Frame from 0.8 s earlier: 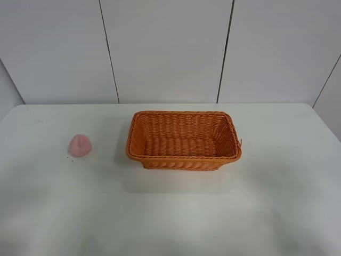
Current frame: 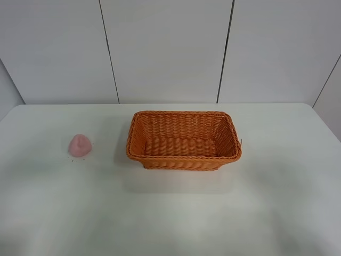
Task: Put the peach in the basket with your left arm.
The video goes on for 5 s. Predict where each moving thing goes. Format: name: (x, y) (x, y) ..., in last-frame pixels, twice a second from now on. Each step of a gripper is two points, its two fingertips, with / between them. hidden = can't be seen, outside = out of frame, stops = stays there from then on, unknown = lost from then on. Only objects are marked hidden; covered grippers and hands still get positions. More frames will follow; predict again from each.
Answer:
pink peach: (80, 146) (80, 146) (80, 146) (80, 146) (79, 146) (73, 122) (81, 95) (140, 97) (175, 134) (171, 146) (171, 146)
black robot gripper: outside outside outside (68, 146)/(91, 147) (70, 146)/(84, 149) (63, 122)/(74, 127) (70, 94)/(82, 100) (129, 95)/(140, 102) (167, 132)/(174, 139) (159, 138)/(180, 147) (151, 100)/(174, 108)

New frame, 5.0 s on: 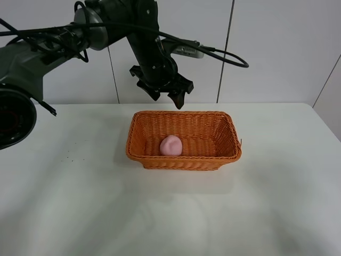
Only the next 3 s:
black robot gripper: (156, 100)/(179, 109) (96, 98)/(119, 100) (64, 96)/(89, 96) (30, 122)/(52, 121) (0, 159)/(16, 158) outside outside

